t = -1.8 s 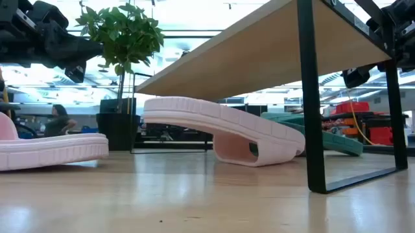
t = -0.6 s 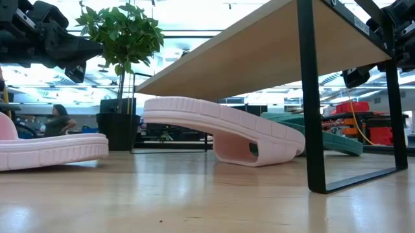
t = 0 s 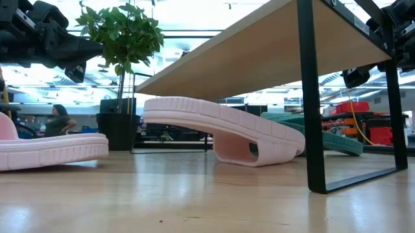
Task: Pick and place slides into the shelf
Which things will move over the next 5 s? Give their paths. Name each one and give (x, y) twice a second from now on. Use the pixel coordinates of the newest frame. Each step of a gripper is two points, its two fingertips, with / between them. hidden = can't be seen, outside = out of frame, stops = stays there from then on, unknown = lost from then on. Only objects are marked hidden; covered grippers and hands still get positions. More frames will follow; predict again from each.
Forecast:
robot's left gripper: (102, 49)/(100, 46) (102, 49)/(100, 46) (101, 48)/(100, 47) (101, 49)/(100, 46) (102, 49)/(99, 46) (101, 49)/(100, 46) (103, 47)/(102, 45) (103, 40)/(102, 38) (105, 10)/(105, 8) outside outside
robot's right gripper: (332, 42)/(331, 44) (332, 42)/(331, 44) (332, 42)/(331, 44) (332, 42)/(331, 44) (332, 42)/(331, 43) (332, 42)/(331, 44) (332, 42)/(331, 44) (332, 42)/(331, 43) outside outside outside

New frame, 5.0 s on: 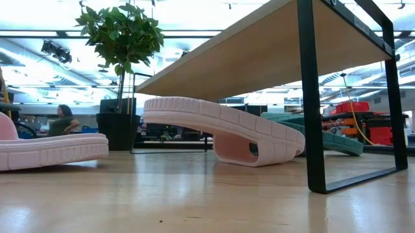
robot's right gripper: outside outside outside outside outside outside outside outside outside (302, 24)/(301, 28) (310, 70)/(307, 72)

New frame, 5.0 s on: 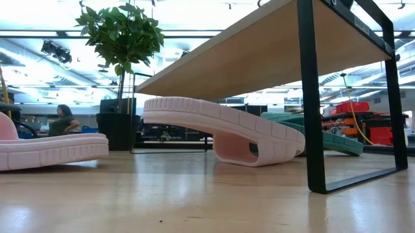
green slide sandal: (283, 132) (283, 132) (283, 132) (278, 118) (274, 105) (248, 71) (222, 38) (207, 33) (199, 47) (196, 55) (194, 61)
robot's right gripper: (310, 70)/(307, 72) (312, 95)/(307, 96) (307, 112)/(302, 109) (304, 119)/(302, 116) (306, 90)/(305, 89) (292, 21)/(291, 21) (256, 11)/(254, 9) (242, 29)/(241, 26) (242, 47)/(241, 44) (242, 58)/(241, 55) (240, 63)/(239, 61)

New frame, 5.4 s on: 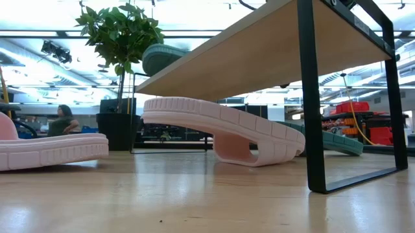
green slide sandal: (189, 65) (186, 67) (186, 71) (186, 73) (187, 74) (187, 74) (187, 70) (190, 74) (192, 76) stops
robot's right gripper: (236, 68)/(235, 66) (233, 73)/(232, 70) (238, 82)/(235, 76) (240, 84)/(234, 73) (242, 84)/(237, 73) (242, 84)/(237, 74) (243, 83)/(241, 81) (245, 84)/(244, 82) (250, 90)/(245, 83) (250, 88)/(244, 78) (265, 75)/(258, 66)

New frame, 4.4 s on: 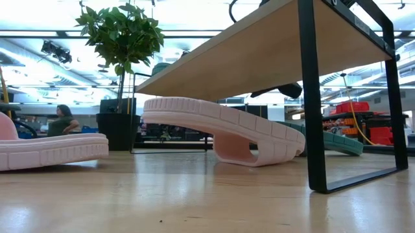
robot's right gripper: (250, 90)/(244, 80) (261, 75)/(256, 66) (299, 85)/(294, 83) (336, 92)/(323, 94) (344, 113)/(330, 109) (342, 119)/(324, 111) (330, 129)/(315, 119) (325, 141)/(313, 131) (323, 133)/(321, 131) (321, 120)/(320, 119) (320, 116)/(320, 116)

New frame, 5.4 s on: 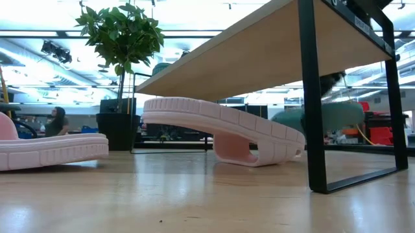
green slide sandal: (318, 119) (332, 139) (331, 141) (331, 141) (331, 141) (331, 141) (331, 141) (330, 143) (327, 141) (326, 142) (324, 144)
robot's right gripper: (312, 97)/(312, 97) (300, 63)/(300, 63) (322, 102)/(326, 103) (305, 96)/(315, 103) (308, 95)/(311, 99) (324, 105)/(326, 106) (328, 118)/(333, 120) (323, 133)/(325, 128) (326, 132)/(327, 123) (324, 137)/(325, 128) (326, 148)/(328, 139)

